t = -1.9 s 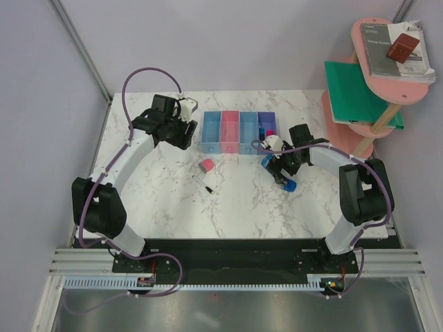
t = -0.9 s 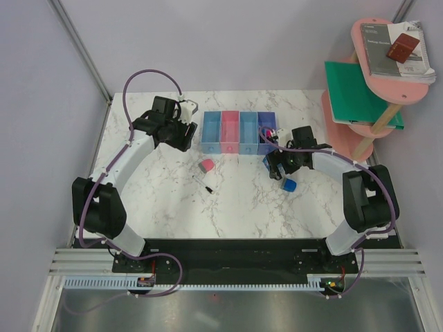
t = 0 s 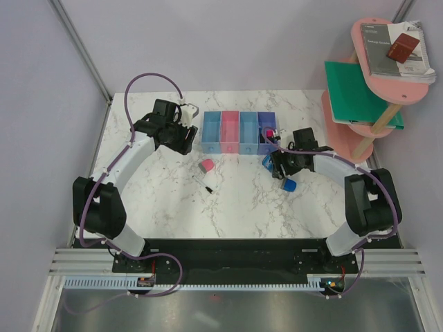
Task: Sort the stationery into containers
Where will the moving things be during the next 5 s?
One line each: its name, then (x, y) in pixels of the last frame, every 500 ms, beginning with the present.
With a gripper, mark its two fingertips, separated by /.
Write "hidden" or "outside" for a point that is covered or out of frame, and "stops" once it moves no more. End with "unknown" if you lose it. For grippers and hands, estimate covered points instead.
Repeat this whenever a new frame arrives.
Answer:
round blue patterned tub: (269, 163) (268, 167) (265, 171) (264, 175) (265, 178) (265, 178) (258, 146) (251, 125) (249, 125) hidden hidden
robot's left gripper: (178, 143)/(190, 150) (179, 143)/(191, 150) (178, 143)/(190, 150) (178, 146)/(190, 152) (179, 146)/(191, 153) (178, 148)/(190, 154) (177, 152)/(189, 159) (172, 153)/(185, 161) (168, 160)/(181, 167) (171, 163)/(183, 170) (181, 163)/(191, 170)
robot's right gripper: (273, 175)/(286, 169) (272, 174)/(285, 165) (271, 179)/(283, 169) (266, 180)/(277, 169) (263, 177)/(275, 165) (263, 178)/(274, 167) (261, 160)/(272, 148) (250, 132)/(261, 120) (246, 128)/(257, 117) (245, 130)/(256, 119) (247, 122)/(263, 108)

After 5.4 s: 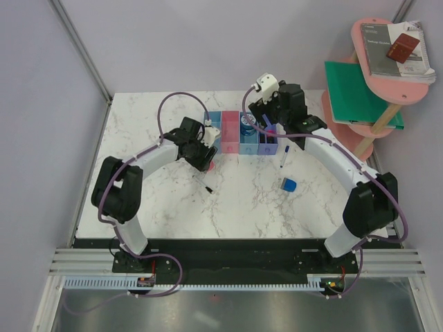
pink eraser: (206, 165) (206, 165) (206, 165) hidden hidden hidden hidden hidden hidden (220, 182) (219, 194)
robot's left gripper: (198, 161)/(208, 168) (201, 161)/(210, 169) (202, 164)/(210, 171) (200, 164)/(206, 171) (207, 153)/(214, 162) (212, 157)/(219, 166) (216, 152)/(223, 161) (218, 153)/(224, 163) (217, 153)/(224, 164) (202, 162)/(211, 175) (206, 175)/(213, 187)
robot's right gripper: (258, 114)/(277, 100) (261, 125)/(280, 109) (258, 134)/(275, 118) (248, 145)/(262, 131) (236, 148)/(243, 142) (228, 147)/(231, 143) (223, 156)/(226, 153) (223, 154)/(226, 152) (223, 153)/(225, 153) (224, 149)/(225, 148) (234, 154)/(244, 146)

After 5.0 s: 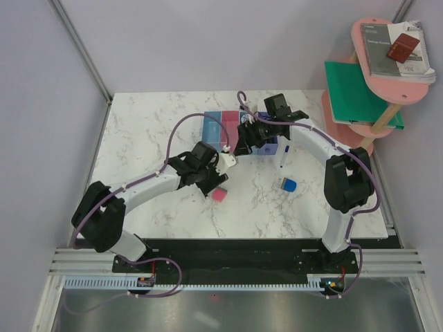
pink eraser: (219, 194) (219, 194) (219, 194) (219, 193) (222, 191) (225, 190) hidden hidden (235, 191) (235, 191) hidden
robot's left gripper: (206, 175)/(213, 187) (211, 189)/(218, 201) (210, 188)/(217, 200) (210, 185)/(216, 197) (206, 183)/(212, 195) (215, 181)/(221, 192) (225, 183)/(230, 194) (226, 182)/(231, 195) (231, 185)/(234, 195) (231, 183)/(233, 193) (230, 168)/(234, 179)
robot's right gripper: (234, 154)/(244, 146) (261, 148)/(275, 139) (261, 151)/(275, 142) (261, 151)/(275, 142) (261, 152)/(274, 143) (262, 153)/(275, 144) (262, 154)/(275, 145) (262, 155)/(275, 146) (262, 155)/(276, 146) (264, 154)/(278, 146) (259, 153)/(267, 151)

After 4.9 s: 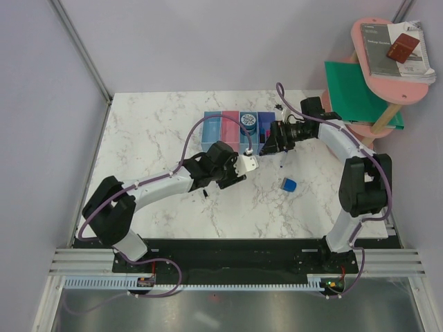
pink eraser: hidden hidden hidden hidden hidden (237, 139) (234, 122) (231, 122) (229, 124) stops
robot's left gripper: (230, 169)/(234, 180) (234, 156)/(239, 166) (241, 151)/(246, 162) (241, 154)/(246, 165) (225, 153)/(233, 169) (190, 164)/(200, 184) stops
robot's right gripper: (260, 153)/(269, 151) (256, 152)/(261, 153) (247, 158)/(251, 159) (249, 157)/(249, 157) (249, 157)/(250, 157) (241, 138)/(242, 137) (238, 121)/(238, 120) (234, 122)/(234, 121) (230, 128)/(233, 124) (229, 130)/(235, 120) (241, 117)/(254, 101)

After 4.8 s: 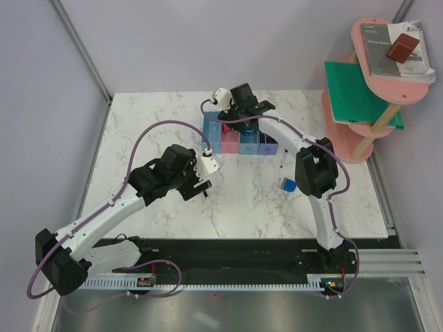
blue eraser: (289, 185) (289, 185) (289, 185) (289, 185) (289, 185) hidden (288, 153) (276, 151) (265, 149) hidden hidden
robot's left gripper: (188, 168)/(198, 187) (190, 152)/(201, 172) (202, 150)/(211, 170) (203, 150)/(212, 170) (203, 150)/(212, 170) (212, 158)/(223, 175) (244, 152)/(252, 163) (254, 152)/(259, 158) (256, 149)/(261, 156) stops
robot's right gripper: (233, 126)/(241, 114) (275, 148)/(290, 130) (291, 190)/(303, 172) (287, 193)/(297, 176) (287, 192)/(295, 180) (291, 179)/(297, 170) (288, 158)/(295, 148) (277, 156)/(284, 147) (265, 158)/(270, 148) (262, 156)/(267, 145) (261, 155)/(267, 144)

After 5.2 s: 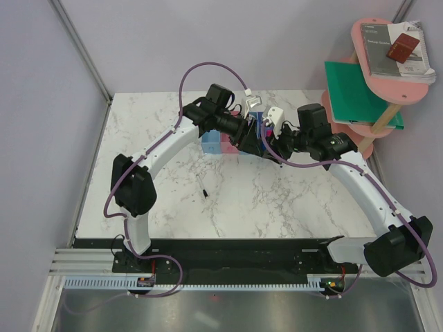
blue eraser: hidden hidden (262, 150) (262, 151) (253, 163) (242, 177) (239, 181) (239, 181) hidden hidden hidden
robot's left gripper: (257, 149)/(263, 155) (257, 149)/(263, 155) (258, 149)/(263, 154) (259, 149)/(262, 153) (260, 150)/(260, 150) (253, 156)/(253, 156) (229, 172)/(233, 178) (229, 175)/(232, 185) (235, 174)/(237, 185) (246, 177)/(247, 188) (248, 176)/(248, 190)
robot's right gripper: (262, 155)/(267, 145) (262, 157)/(267, 146) (262, 159)/(267, 149) (262, 159)/(267, 149) (258, 158)/(266, 144) (262, 153)/(274, 136) (270, 153)/(284, 141) (269, 161)/(281, 150) (280, 161)/(294, 149) (288, 160)/(304, 149) (293, 161)/(309, 152)

